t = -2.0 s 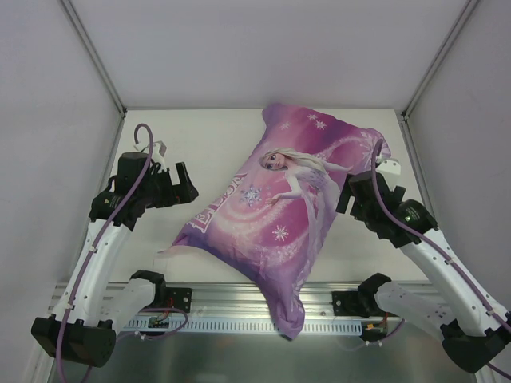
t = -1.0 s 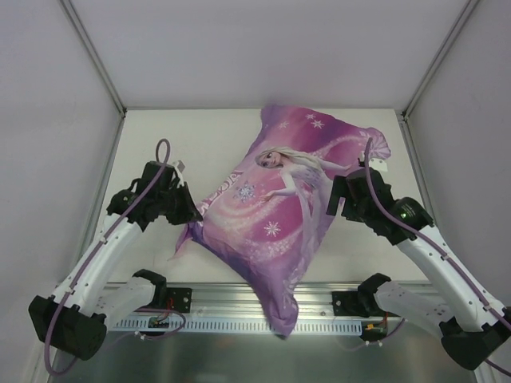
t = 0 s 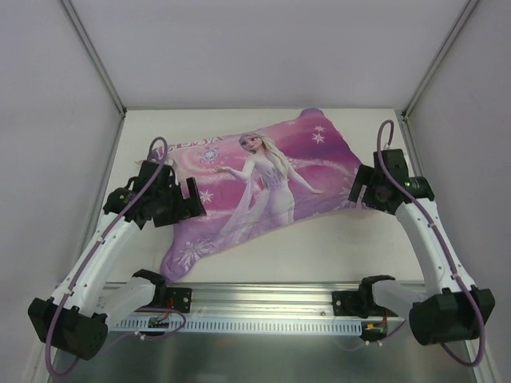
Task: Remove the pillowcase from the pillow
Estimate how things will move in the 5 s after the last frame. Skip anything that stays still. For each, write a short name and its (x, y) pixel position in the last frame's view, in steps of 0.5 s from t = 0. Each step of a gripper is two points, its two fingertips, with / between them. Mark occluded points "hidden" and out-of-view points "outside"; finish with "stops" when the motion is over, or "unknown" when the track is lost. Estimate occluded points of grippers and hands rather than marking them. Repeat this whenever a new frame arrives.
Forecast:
pink and purple pillowcase: (255, 184) (260, 180) (280, 173) (280, 172) (280, 172) (278, 171) (270, 171) (262, 172) (257, 188) (255, 199) (256, 188)
robot's left gripper: (177, 220)/(205, 212) (197, 214)/(198, 214) (194, 180)/(218, 177) (163, 203)/(191, 195) (191, 202)/(192, 201) (188, 190)/(189, 190) (175, 180)/(176, 179) (168, 181)/(169, 181) (161, 158)/(161, 158) (129, 159)/(130, 159) (151, 151)/(177, 136)
robot's right gripper: (356, 199)/(385, 208) (354, 183)/(361, 185) (372, 204)/(372, 204) (370, 210)/(370, 210) (368, 210)/(369, 210) (357, 208)/(383, 220) (359, 210)/(386, 222) (350, 214)/(368, 222) (378, 186)/(378, 186) (405, 189)/(405, 189) (359, 148)/(379, 159)

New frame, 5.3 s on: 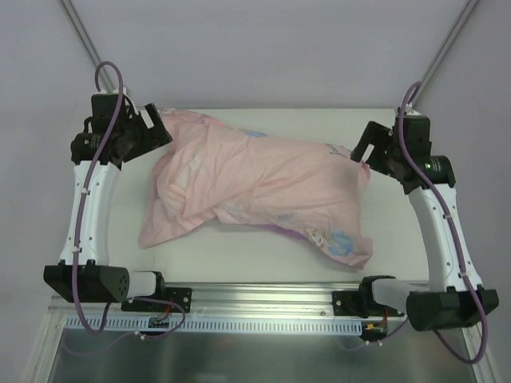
pink and purple pillowcase: (257, 183) (282, 184) (307, 185) (328, 183) (329, 182) (331, 182) (338, 180) (337, 181) (335, 181) stops
robot's left gripper: (146, 150)/(172, 138) (186, 179)/(211, 174) (241, 179)/(242, 179) (259, 176)/(277, 178) (240, 188)/(262, 187) (246, 201)/(247, 201) (233, 215)/(234, 215) (233, 217)/(234, 217) (234, 219)/(234, 219) stops
robot's right gripper: (353, 153)/(380, 165) (317, 210)/(345, 214) (319, 217)/(344, 221) (348, 193)/(372, 203) (309, 186)/(339, 189) (300, 188)/(303, 188) (339, 189)/(339, 189) (302, 190)/(331, 189) (245, 209)/(271, 199) (250, 213)/(274, 203) (263, 197)/(264, 197)

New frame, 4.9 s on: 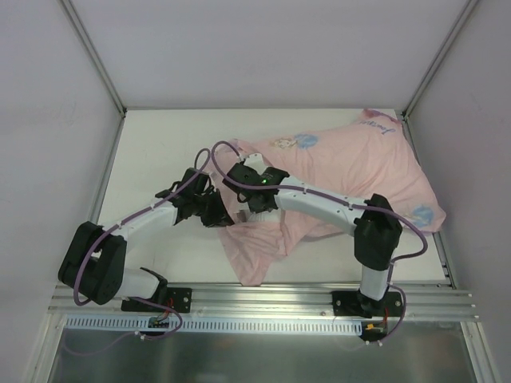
pink and purple pillowcase: (335, 183) (329, 183) (333, 180) (329, 176) (329, 174) (330, 171) (334, 176) (337, 187) (349, 193) (349, 195) (350, 198)
white pillow: (331, 182) (327, 180) (331, 176) (330, 172) (331, 170) (333, 167) (337, 170) (340, 182) (348, 188) (346, 191) (343, 196)
robot's left gripper: (233, 224)/(234, 224) (242, 216)/(242, 216) (231, 215)/(250, 208) (241, 222)/(260, 218) (252, 218)/(253, 218) (254, 216)/(254, 216) (247, 230)/(248, 230) (229, 212)/(239, 208) (246, 198)/(266, 197) (265, 198)/(268, 198) (247, 179)/(247, 179)
robot's right gripper: (263, 203)/(264, 203) (266, 189)/(267, 189) (282, 181)/(283, 181) (277, 172)/(277, 172) (278, 170)/(279, 170) (285, 164)/(286, 164) (289, 151)/(290, 151) (304, 190)/(304, 190) (301, 204)/(302, 204) (299, 203)/(300, 203) (311, 209)/(312, 209)

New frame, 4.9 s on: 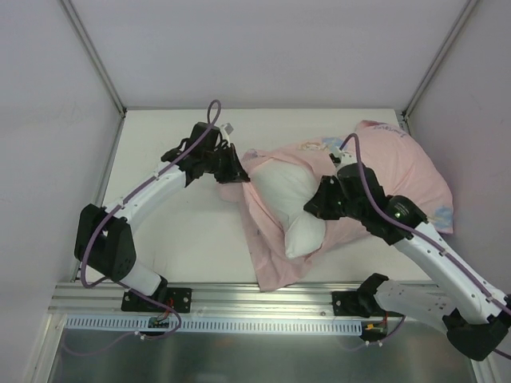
pink and purple pillowcase: (349, 196) (350, 201) (349, 204) (350, 208) (345, 207) (342, 207) (342, 208) (338, 208) (338, 212) (332, 220) (315, 213)
white pillow: (344, 193) (340, 201) (337, 204) (336, 204) (333, 202) (334, 202) (334, 204) (329, 206) (325, 208) (296, 208) (273, 192)
robot's left gripper: (249, 179)/(249, 179) (248, 171)/(248, 171) (243, 164)/(243, 164) (196, 147)/(217, 135) (218, 197)/(239, 183) (232, 199)/(249, 180) (260, 191)/(261, 191) (249, 191)/(250, 190) (247, 193)/(247, 192) (223, 186)/(223, 185) (206, 157)/(207, 156)
robot's right gripper: (306, 207)/(307, 207) (313, 215)/(314, 215) (315, 219)/(315, 219) (296, 218)/(296, 218) (276, 205)/(277, 205) (273, 203)/(274, 203) (272, 207)/(274, 207) (272, 183)/(295, 180) (280, 178)/(280, 178) (329, 178)/(329, 178) (307, 169)/(336, 171)

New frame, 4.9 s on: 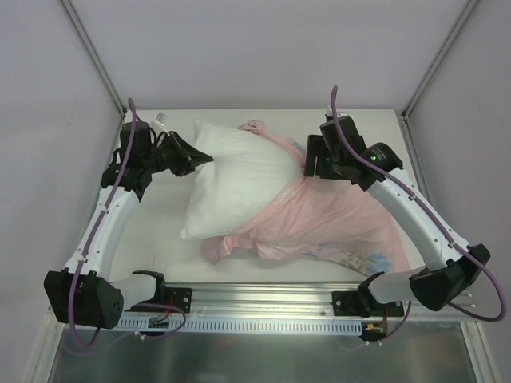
pink and purple pillowcase: (315, 213) (310, 212) (275, 205) (268, 202) (267, 199) (269, 198) (288, 191) (280, 201) (265, 204) (281, 204) (283, 204)
white pillow: (275, 192) (259, 193) (244, 190) (241, 189) (241, 187) (243, 186) (259, 184) (250, 193) (237, 197) (252, 198) (254, 199)
robot's left gripper: (210, 158)/(211, 158) (183, 158)/(184, 157) (170, 157)/(171, 155) (169, 153)/(170, 152) (168, 152)/(169, 151) (169, 153)/(169, 152) (170, 156)/(170, 155) (163, 166)/(163, 165) (153, 167)/(154, 166) (170, 171)/(171, 170) (170, 173)/(171, 172)
robot's right gripper: (308, 169)/(330, 171) (335, 212)/(364, 218) (336, 232)/(365, 239) (319, 260)/(344, 267) (330, 240)/(359, 249) (339, 248)/(339, 248) (400, 205)/(400, 205) (382, 231)/(382, 231) (386, 198)/(406, 218) (335, 149)/(359, 163) (328, 149)/(331, 152)

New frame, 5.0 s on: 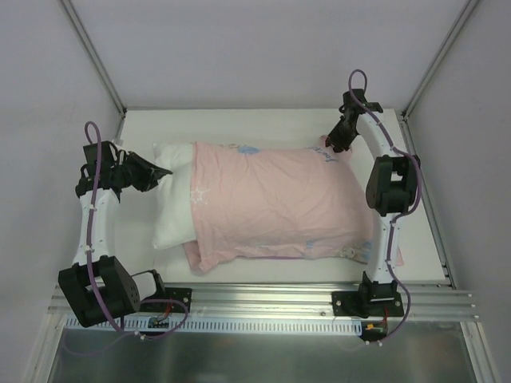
pink and purple pillowcase: (283, 204) (283, 209) (296, 204) (280, 207) (293, 197) (294, 196) (300, 197) (310, 206) (308, 211) (297, 206) (291, 203)
white pillow: (254, 199) (252, 200) (240, 194) (230, 194) (246, 187) (247, 187) (245, 187) (233, 191) (226, 198) (222, 204) (220, 207)
robot's left gripper: (170, 173)/(171, 172) (163, 174)/(163, 173) (151, 172)/(151, 170) (144, 163)/(144, 162) (166, 156)/(167, 155) (165, 157)/(166, 156) (165, 158)/(166, 157) (147, 153)/(147, 152) (130, 166)/(138, 143) (169, 147)/(195, 136) (184, 178)/(202, 170)
robot's right gripper: (328, 149)/(330, 152) (378, 135)/(378, 135) (412, 154)/(412, 154) (386, 148)/(406, 164) (322, 220)/(349, 219) (286, 239)/(314, 235) (300, 220)/(300, 220) (355, 229)/(355, 229) (342, 230)/(367, 242) (332, 197)/(361, 207) (312, 160)/(341, 166)

